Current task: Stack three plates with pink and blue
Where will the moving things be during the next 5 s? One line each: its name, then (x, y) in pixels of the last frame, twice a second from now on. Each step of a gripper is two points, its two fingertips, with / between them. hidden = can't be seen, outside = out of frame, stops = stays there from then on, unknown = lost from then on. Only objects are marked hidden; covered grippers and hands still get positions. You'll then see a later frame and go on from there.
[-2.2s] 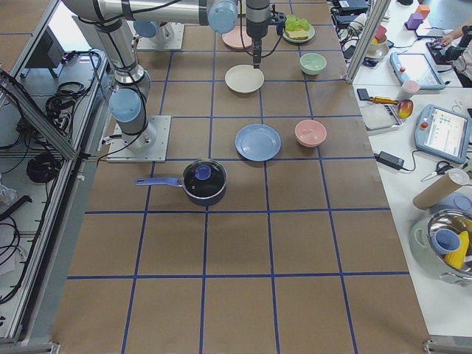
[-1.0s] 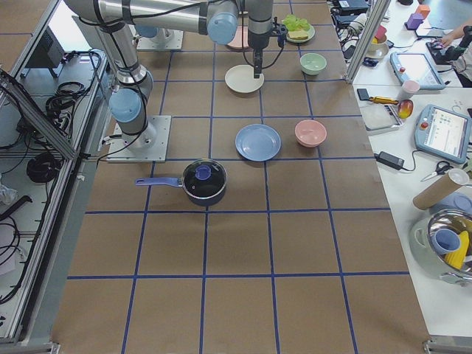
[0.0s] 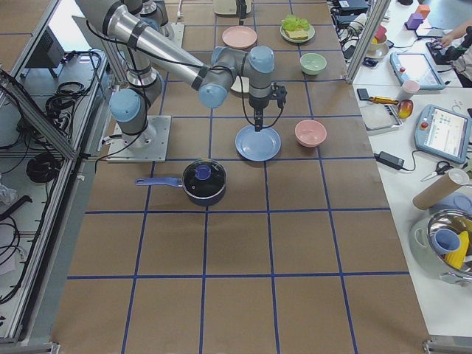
robot's left gripper: (238, 13)/(241, 23) (238, 23)/(241, 34) (240, 30)/(243, 41) (242, 34)/(245, 45) (242, 34)/(244, 46) (242, 36)/(244, 48) (241, 41)/(243, 50) (241, 43)/(242, 49) (241, 44)/(242, 47) (242, 46)/(242, 46) (245, 41)/(245, 42)
robot's right gripper: (257, 112)/(258, 129) (260, 135)/(260, 153) (260, 145)/(260, 163) (258, 151)/(259, 168) (258, 153)/(259, 165) (258, 158)/(258, 160) (260, 159)/(260, 160) (263, 155)/(263, 156) (264, 155)/(264, 156) (265, 155)/(265, 156) (267, 152)/(267, 153)

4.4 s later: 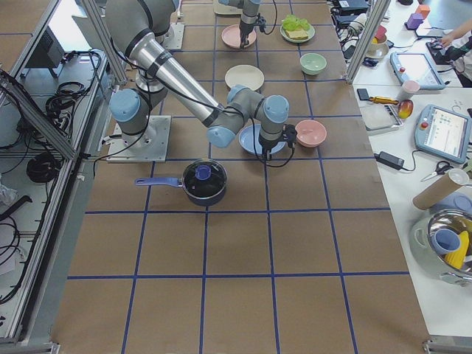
pink plate: (239, 36) (244, 35) (248, 33) (251, 35) (251, 46) (249, 56) (247, 64) (246, 68) (246, 70) (246, 72) (246, 74)
robot's left gripper: (241, 46)/(242, 46) (244, 43)/(244, 43) (249, 40)/(249, 40) (251, 46)/(251, 47) (249, 58)/(249, 58) (250, 67)/(250, 68) (249, 75)/(249, 76) (246, 81)/(246, 81) (246, 82)/(246, 83) stops

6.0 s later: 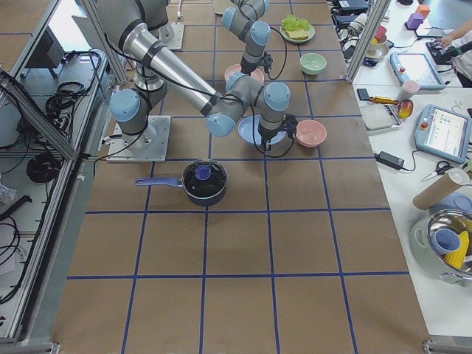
blue plate: (262, 131) (259, 115) (256, 100) (253, 85) (251, 73) (249, 73) (247, 75) stops
robot's left gripper: (243, 73)/(244, 87) (249, 52)/(248, 68) (257, 31)/(257, 46) (263, 11)/(262, 25) outside/(261, 10) outside/(259, 1) outside outside stops
robot's right gripper: (264, 146)/(264, 147) (260, 134)/(260, 135) (256, 115)/(256, 116) (252, 95)/(251, 96) (248, 83)/(248, 84) (245, 81)/(245, 81) (242, 84)/(242, 85) (247, 79)/(245, 86) (261, 71)/(260, 84) (262, 59)/(263, 73) (258, 49)/(261, 64)

